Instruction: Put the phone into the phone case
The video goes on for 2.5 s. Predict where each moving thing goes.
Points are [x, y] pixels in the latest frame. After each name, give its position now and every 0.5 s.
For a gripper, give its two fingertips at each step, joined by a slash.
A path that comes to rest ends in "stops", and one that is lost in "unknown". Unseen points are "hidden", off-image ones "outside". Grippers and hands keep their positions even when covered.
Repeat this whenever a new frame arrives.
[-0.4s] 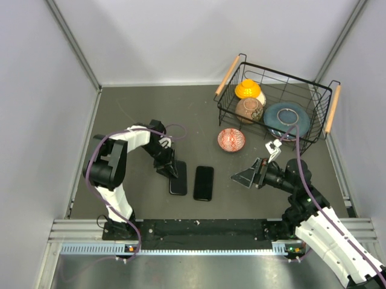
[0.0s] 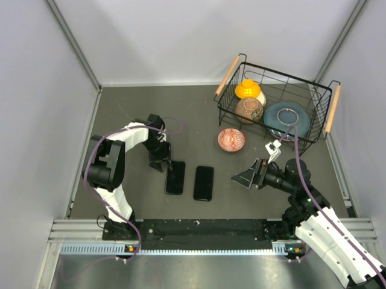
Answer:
robot's left gripper: [162, 171]/[171, 169] [178, 158]/[178, 158] [183, 165]/[183, 165] [185, 162]/[185, 162] [172, 140]/[186, 146] [167, 150]/[182, 156]
robot's right gripper: [231, 177]/[239, 176] [231, 177]/[239, 176] [231, 176]/[241, 176] [232, 173]/[243, 173] [240, 159]/[256, 160] [246, 155]/[262, 157]

